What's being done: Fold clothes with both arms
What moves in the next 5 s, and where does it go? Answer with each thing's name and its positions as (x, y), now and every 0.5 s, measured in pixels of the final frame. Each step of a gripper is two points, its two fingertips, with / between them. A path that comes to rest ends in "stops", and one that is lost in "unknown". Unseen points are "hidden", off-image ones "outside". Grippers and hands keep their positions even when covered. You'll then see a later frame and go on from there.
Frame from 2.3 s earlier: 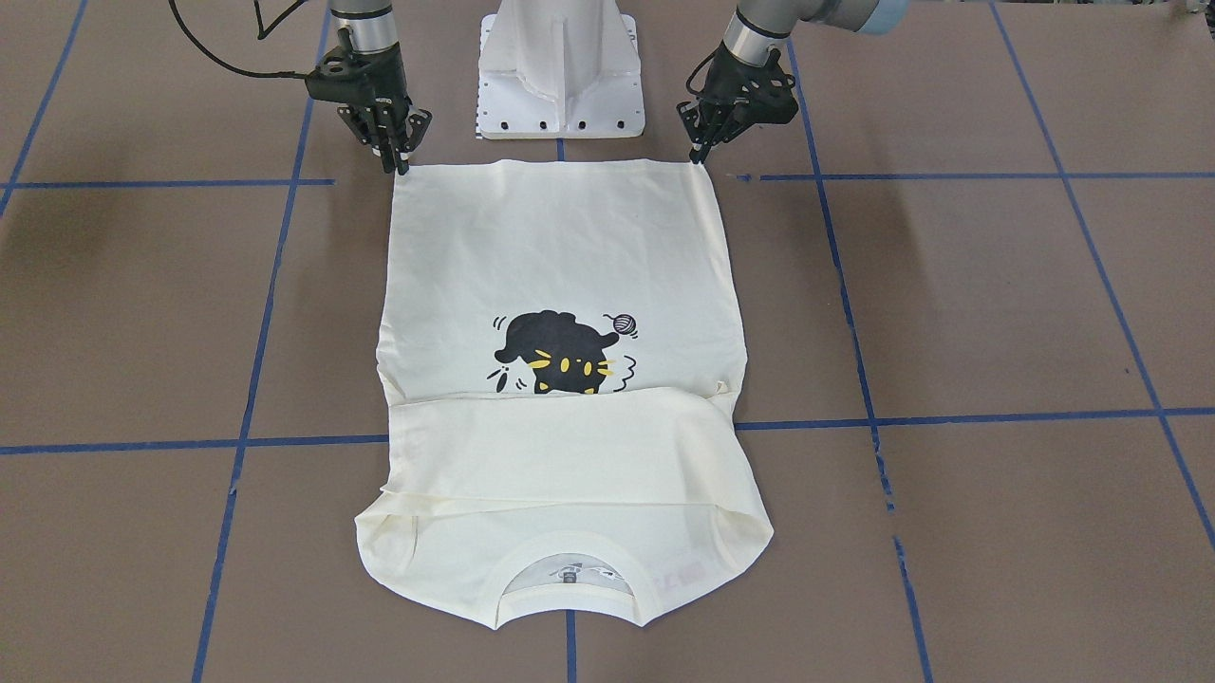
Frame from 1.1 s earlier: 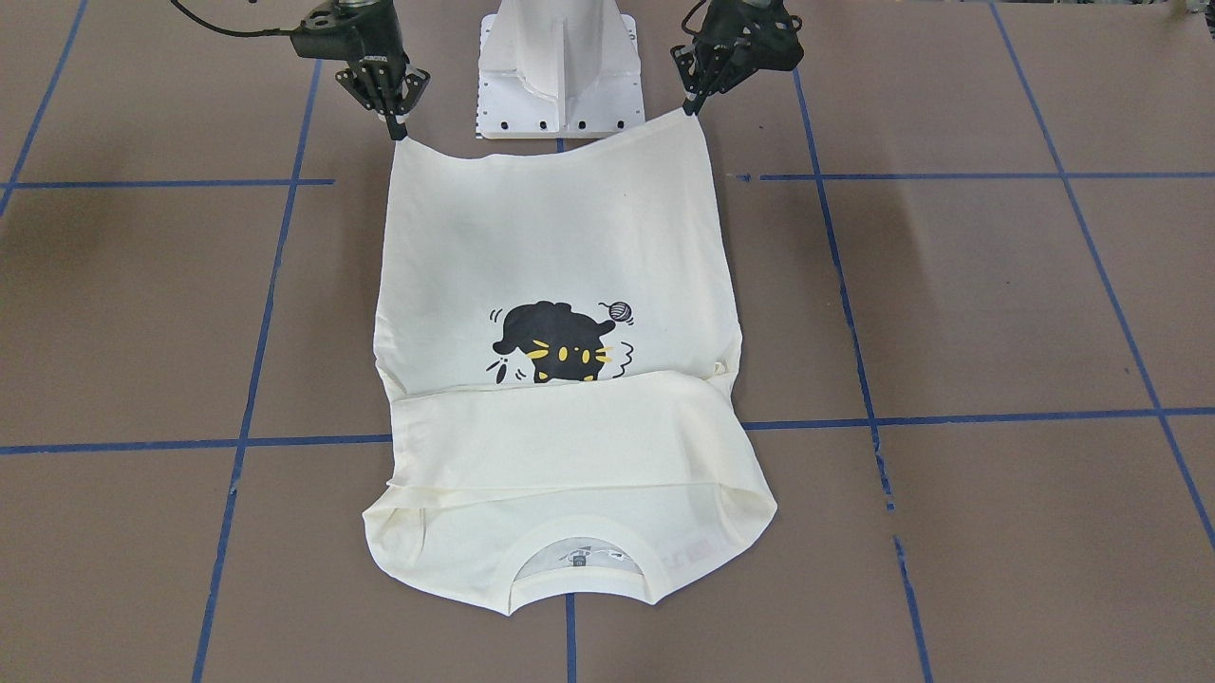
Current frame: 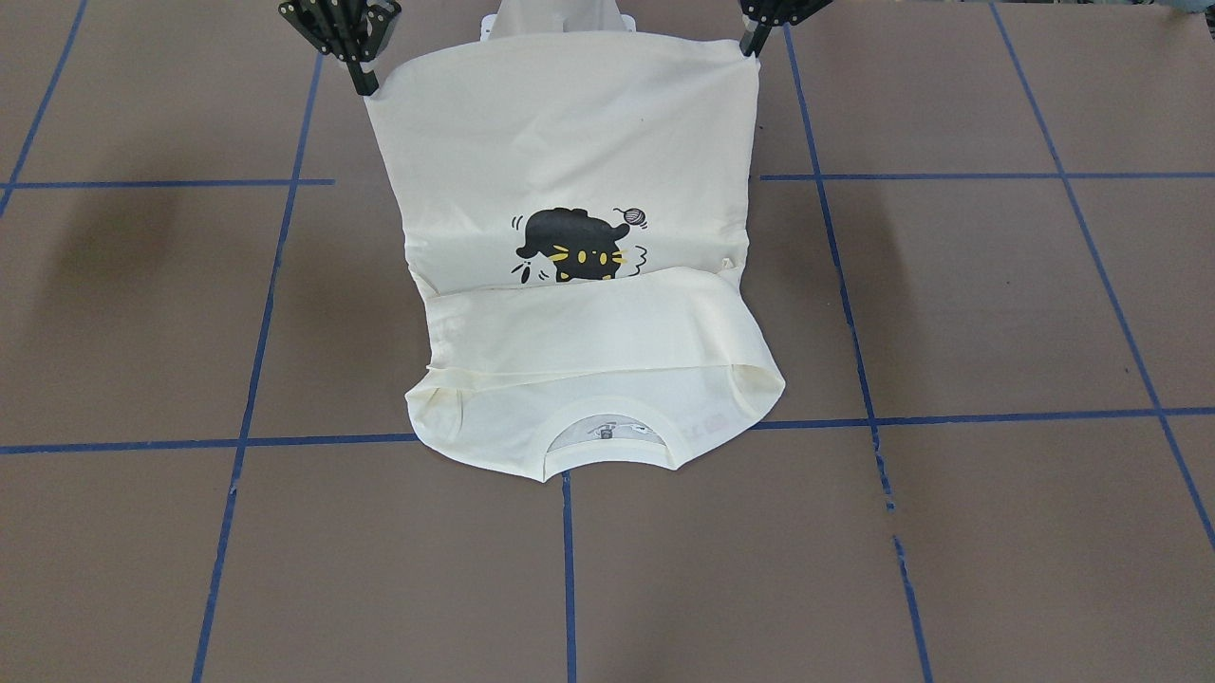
white T-shirt with cat print: (585, 250) (589, 300) (592, 349) (593, 350) (594, 351) (594, 351) (594, 351) (594, 351) (594, 351) (594, 351) (609, 358)
robot's left gripper: (747, 58)/(746, 57) (755, 193)/(754, 193) (764, 310)/(763, 310) (782, 371)/(780, 371) (788, 385)/(786, 385) (811, 357)/(753, 353) (818, 272)/(753, 263) (781, 244)/(729, 237) (765, 249)/(731, 245) (753, 245)/(725, 241) (739, 243)/(734, 242)
robot's right gripper: (371, 94)/(370, 94) (377, 233)/(376, 233) (407, 342)/(406, 342) (400, 373)/(399, 373) (393, 380)/(391, 380) (425, 381)/(373, 369) (442, 361)/(371, 355) stops

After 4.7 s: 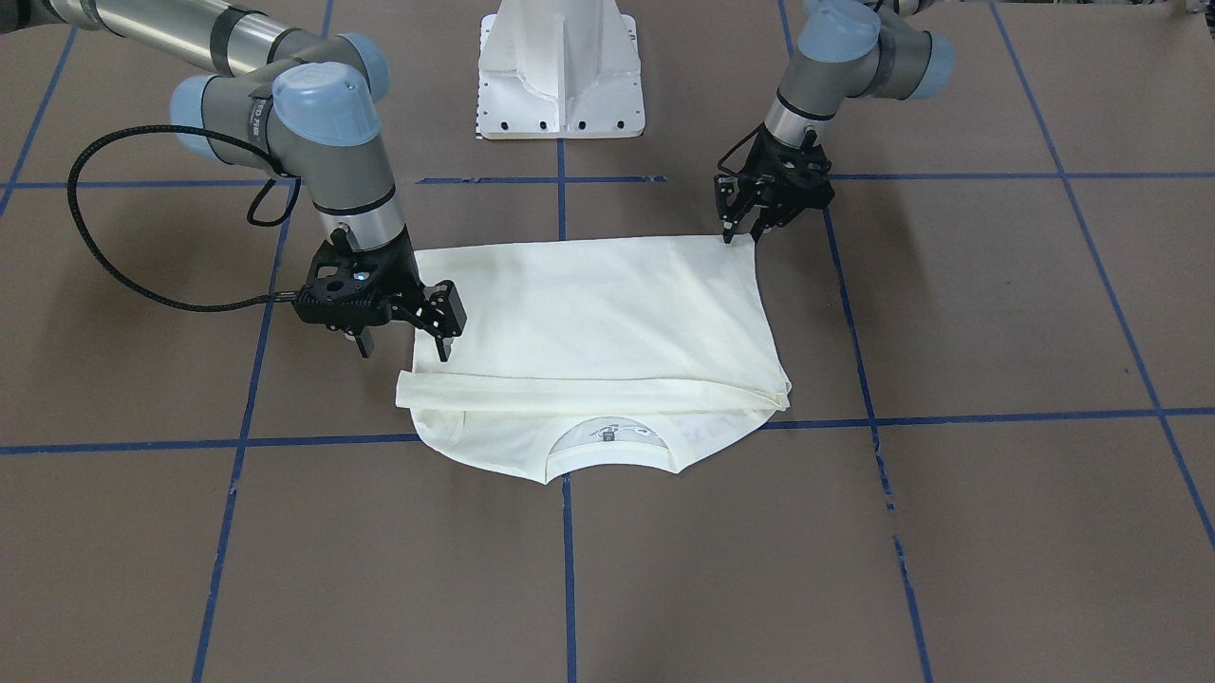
white T-shirt with cat print: (594, 351) (616, 362) (637, 372) (658, 389) (677, 436) (687, 461) (687, 461) (687, 461) (685, 460) (680, 456) (675, 452)
robot's left gripper: (749, 244)/(726, 241) (738, 241)/(738, 241) (782, 277)/(781, 277) (866, 404)/(865, 404) (858, 551)/(857, 551) (887, 580)/(862, 578) (928, 533)/(850, 517) (926, 525)/(848, 508) stops
robot's right gripper: (443, 358)/(372, 355) (442, 359)/(371, 355) (442, 359)/(371, 355) (442, 359)/(371, 355) (444, 358)/(373, 354) (464, 350)/(394, 346) (533, 361)/(473, 353) (555, 367)/(516, 360) (563, 356)/(529, 350) (552, 351)/(549, 350) (538, 344)/(537, 344)

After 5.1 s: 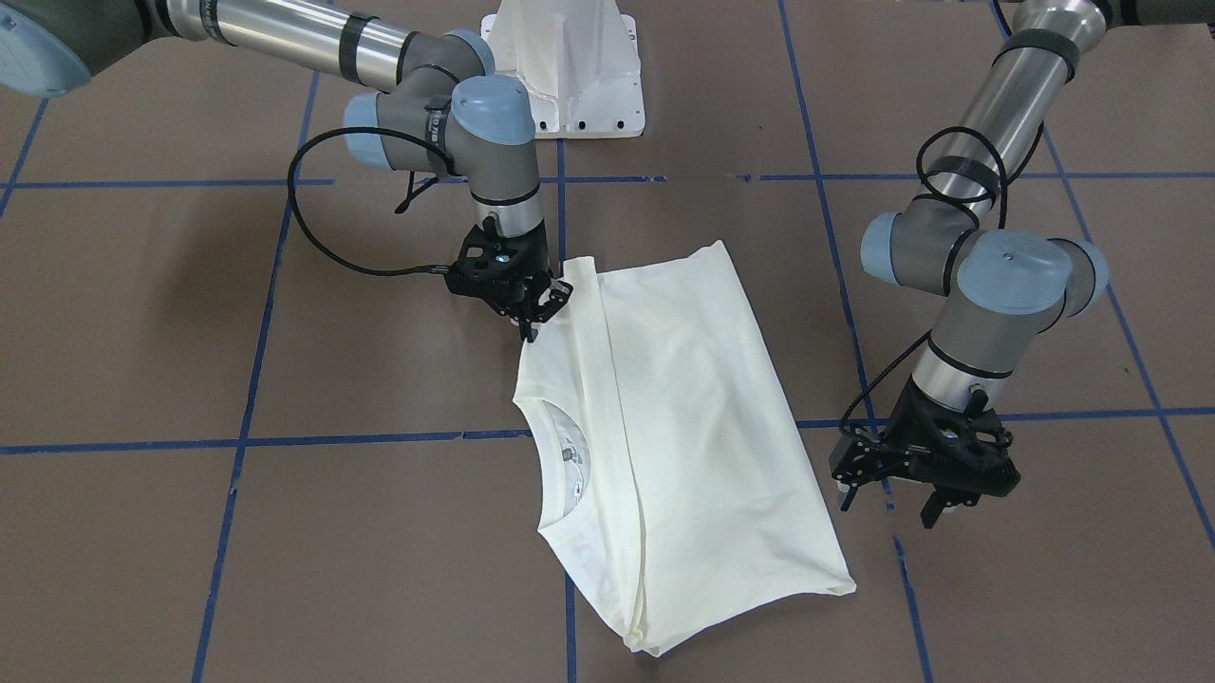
white T-shirt with cat print: (674, 452) (592, 374) (573, 357) (563, 348) stops
robot's right gripper: (529, 338)/(528, 338) (477, 264)/(476, 264) (454, 231)/(447, 231) (486, 212)/(439, 213) (521, 185)/(459, 194) (523, 180)/(465, 193) (539, 163)/(484, 182) (540, 157)/(488, 179) (537, 164)/(485, 184) (527, 178)/(500, 188) (517, 182)/(512, 184)

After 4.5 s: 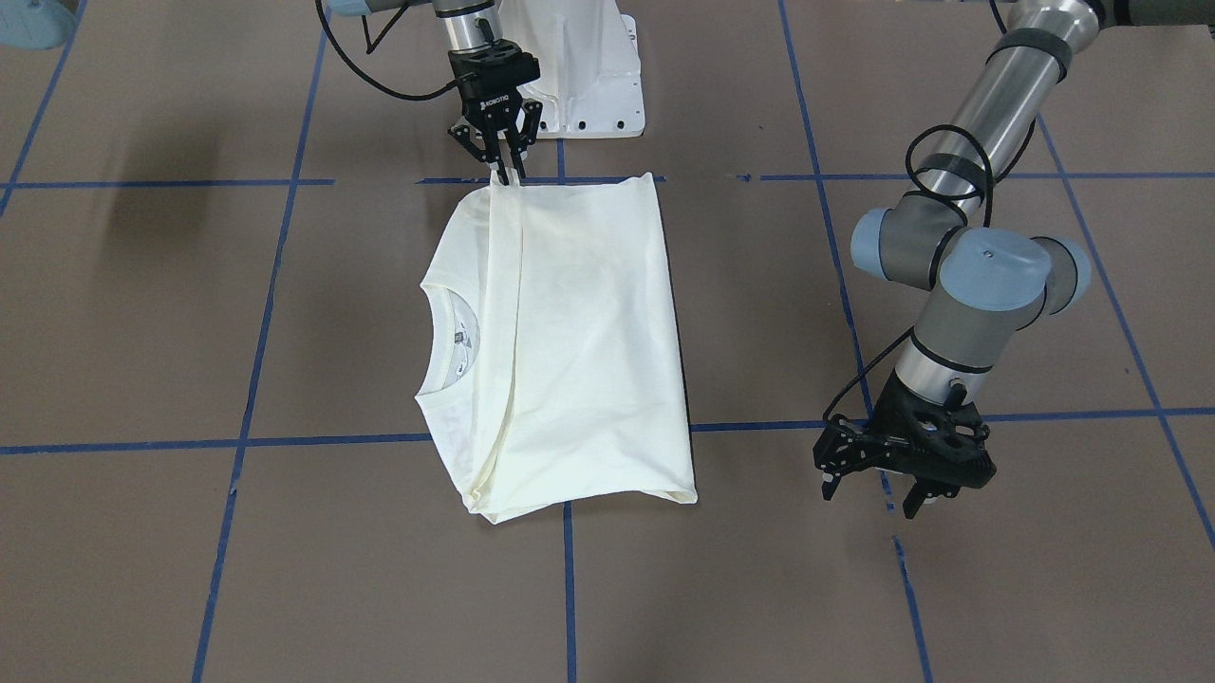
robot's left gripper: (902, 513)/(827, 495) (902, 513)/(827, 495) (902, 513)/(827, 495) (893, 509)/(819, 491) (890, 507)/(816, 489) (883, 504)/(810, 486) (820, 399)/(757, 385) (754, 257)/(705, 247) (695, 218)/(660, 220) (667, 194)/(636, 197) (662, 186)/(630, 189)
robot's right gripper: (526, 178)/(502, 187) (517, 182)/(513, 183) (509, 182)/(508, 183) (468, 189)/(466, 189) (472, 182)/(453, 186) (503, 165)/(445, 183) (482, 181)/(429, 195) (459, 208)/(412, 210) stops

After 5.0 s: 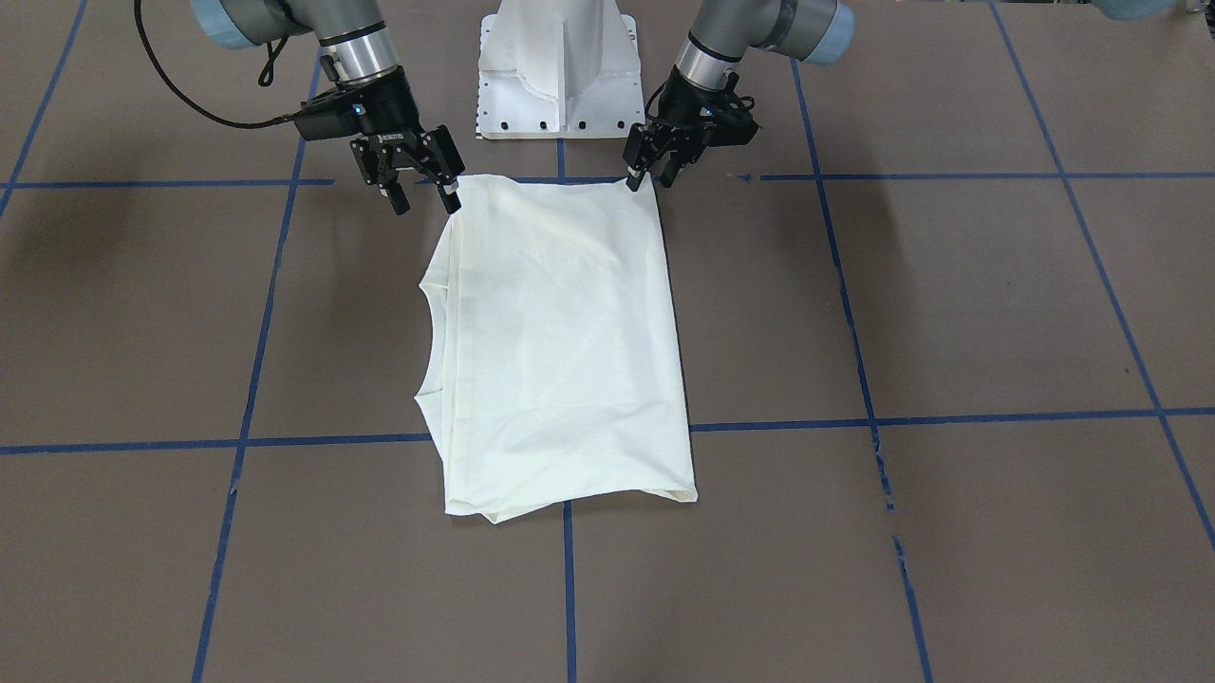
robot's left gripper: (662, 187)/(631, 190) (652, 180)/(623, 183) (648, 179)/(624, 181) (643, 180)/(629, 182) (636, 182)/(635, 182) (635, 181)/(634, 181) stops
robot's right gripper: (454, 214)/(406, 215) (454, 214)/(407, 215) (454, 214)/(407, 215) (454, 215)/(407, 216) (460, 216)/(415, 216) (480, 220)/(439, 214) (478, 230)/(436, 220) (478, 223)/(437, 212) (479, 221)/(441, 211) (464, 219)/(462, 218) (466, 215)/(464, 215)

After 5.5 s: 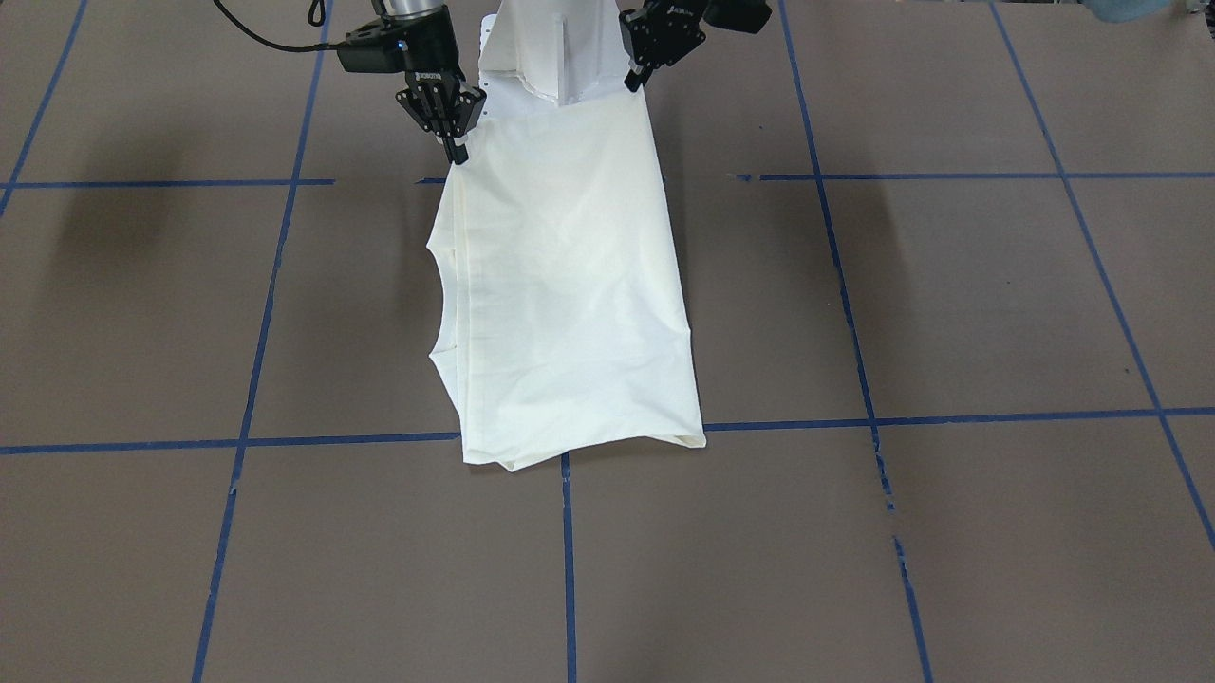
white T-shirt with cat print: (566, 279) (572, 273) (578, 267) (581, 279) (584, 298) (586, 317) stops
robot's left gripper: (634, 89)/(633, 89) (652, 47)/(651, 47) (653, 103)/(651, 103) (668, 177)/(667, 177) (687, 218)/(686, 218) (693, 265)/(692, 265) (695, 297)/(694, 297) (702, 304)/(691, 305) (732, 291)/(667, 287) stops
robot's right gripper: (461, 162)/(459, 162) (458, 117)/(456, 117) (477, 188)/(475, 187) (475, 253)/(473, 252) (479, 300)/(477, 299) (485, 332)/(483, 331) (484, 349)/(482, 348) (489, 366)/(473, 361) (529, 336)/(465, 326) (557, 299)/(490, 299) (539, 332)/(472, 332)

